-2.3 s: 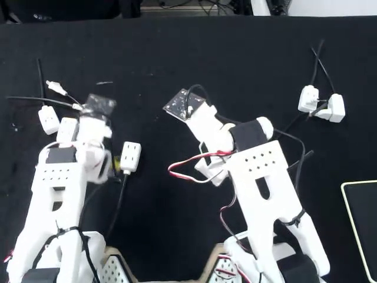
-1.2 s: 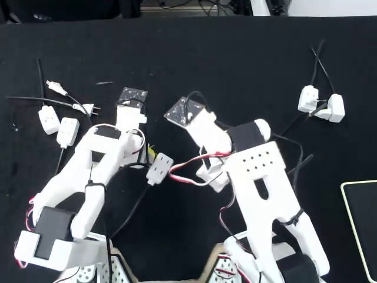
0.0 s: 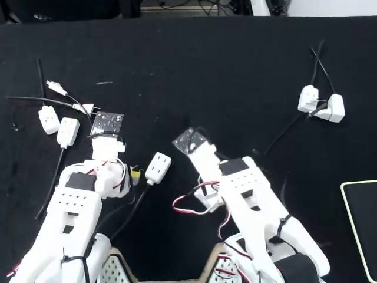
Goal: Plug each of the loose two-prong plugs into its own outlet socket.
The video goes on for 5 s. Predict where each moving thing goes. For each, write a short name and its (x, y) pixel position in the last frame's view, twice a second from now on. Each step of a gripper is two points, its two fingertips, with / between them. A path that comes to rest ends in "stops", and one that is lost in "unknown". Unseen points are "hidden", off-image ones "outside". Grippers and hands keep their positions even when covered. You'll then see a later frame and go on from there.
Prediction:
white two-prong plug: hidden hidden hidden (172, 157) hidden hidden hidden (155, 169) (153, 167) stops
left gripper: (140, 173)/(137, 180) (140, 170)/(138, 177) (140, 166)/(138, 173) (157, 142)/(156, 148) (155, 142)/(154, 147) (141, 145)/(142, 150) (151, 158)/(151, 163) (147, 151)/(147, 156) stops
right gripper: (201, 192)/(207, 186) (198, 182)/(205, 175) (196, 171)/(202, 164) (175, 164)/(181, 157) (161, 167)/(167, 160) (158, 169)/(164, 161) (157, 171)/(163, 164) (155, 173)/(161, 166) (153, 171)/(159, 164) stops

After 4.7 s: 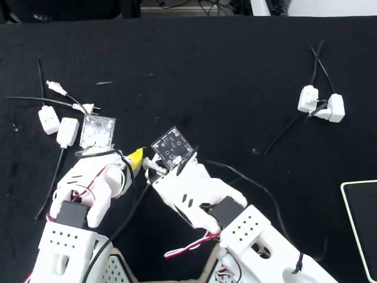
white two-prong plug: (152, 165) (154, 165) hidden (176, 180) (175, 180) (175, 180) (171, 179) (164, 177) (157, 175) (153, 172) (152, 170)
left gripper: (144, 147)/(144, 153) (146, 150)/(147, 156) (147, 157)/(147, 162) (147, 157)/(147, 162) (147, 157)/(147, 162) (147, 157)/(147, 162) (147, 157)/(147, 162) (145, 156)/(146, 161) stops
right gripper: (152, 169)/(158, 162) (154, 170)/(160, 163) (166, 176)/(172, 169) (176, 185)/(181, 177) (175, 185)/(180, 177) (174, 185)/(179, 177) (171, 184)/(176, 176) (164, 181)/(169, 174) (157, 179)/(162, 171) (153, 177)/(158, 169) (153, 175)/(157, 167)

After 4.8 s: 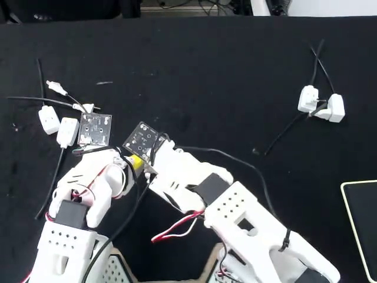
white two-prong plug: (152, 170) (152, 170) (151, 168) (151, 164) (151, 161) (151, 162) (151, 165) (151, 165) (150, 163) hidden hidden
left gripper: (144, 154)/(144, 159) (144, 154)/(144, 160) (143, 154)/(143, 160) (141, 153)/(142, 158) (141, 153)/(142, 159) (142, 154)/(142, 159) (142, 153)/(143, 159) (142, 152)/(142, 157) (141, 150)/(142, 156) (119, 168)/(117, 174) (118, 195)/(115, 201)
right gripper: (153, 175)/(157, 167) (153, 175)/(157, 167) (152, 173)/(156, 165) (151, 169)/(156, 161) (151, 166)/(156, 158) (151, 166)/(156, 159) (151, 169)/(156, 161) (151, 170)/(155, 162) (150, 168)/(155, 160) (159, 163)/(164, 156) (166, 156)/(171, 150)

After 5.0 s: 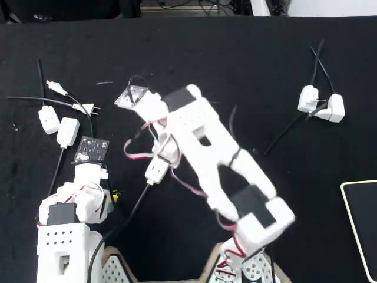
white outlet socket with black cord: (157, 170) (157, 170) (157, 170) (157, 170) (157, 170) (158, 168) (163, 161) (164, 159) stops
left gripper: (118, 195)/(115, 201) (118, 196)/(116, 202) (121, 196)/(119, 202) (133, 188)/(131, 194) (145, 180)/(144, 186) (149, 175)/(148, 182) (152, 164)/(150, 172) (147, 173)/(144, 179) (156, 203)/(152, 208) (135, 198)/(133, 202) (135, 198)/(133, 202)
right gripper: (166, 156)/(171, 150) (161, 155)/(165, 149) (158, 154)/(162, 148) (166, 153)/(170, 146) (173, 151)/(178, 145) (180, 152)/(186, 145) (188, 153)/(193, 147) (190, 153)/(196, 146) (194, 150)/(200, 143) (192, 149)/(195, 143) (180, 146)/(175, 139)

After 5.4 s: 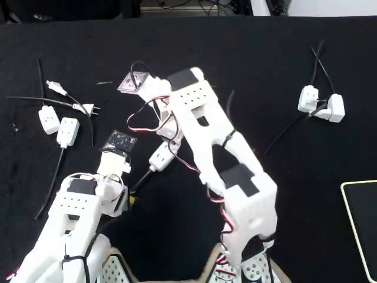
white outlet socket with black cord: (161, 158) (161, 158) (161, 158) (161, 158) (161, 157) (160, 157) (165, 157) (168, 156) stops
white two-prong plug: (176, 141) (174, 139) (171, 141) (177, 142) (179, 142) (178, 141) (176, 135) (178, 139) (185, 141) stops
left gripper: (135, 199)/(133, 203) (135, 199)/(133, 203) (135, 199)/(133, 203) (139, 191)/(136, 196) (144, 180)/(141, 186) (150, 169)/(148, 176) (155, 162)/(153, 169) (153, 163)/(151, 170) (147, 163)/(146, 169) stops
right gripper: (180, 143)/(174, 137) (177, 142)/(171, 136) (174, 143)/(168, 137) (180, 144)/(174, 138) (183, 144)/(177, 138) (182, 143)/(176, 136) (180, 138)/(174, 131) (182, 141)/(176, 134) (189, 143)/(183, 136) stops

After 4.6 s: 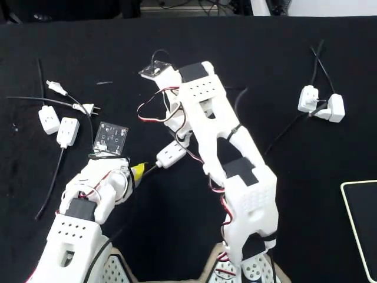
white outlet socket with black cord: (169, 156) (168, 156) (166, 161) (164, 160) (164, 160) (164, 162) (165, 165) (163, 163) (177, 139) (222, 111) (258, 105)
white two-prong plug: (186, 140) (183, 141) (177, 148) (175, 147) (174, 146) hidden hidden hidden hidden hidden hidden
left gripper: (145, 163)/(145, 169) (145, 163)/(144, 169) (145, 163)/(144, 169) (145, 163)/(144, 169) (129, 168)/(128, 175) (102, 181)/(100, 188) (87, 185)/(87, 192) (88, 187)/(87, 193) stops
right gripper: (190, 141)/(183, 135) (187, 143)/(181, 136) (181, 150)/(175, 143) (179, 149)/(173, 143) (178, 148)/(166, 142) (174, 159)/(164, 149) (170, 172)/(163, 158) (169, 169)/(161, 156) (179, 146)/(180, 134) (218, 116)/(230, 109) (252, 108)/(266, 105)

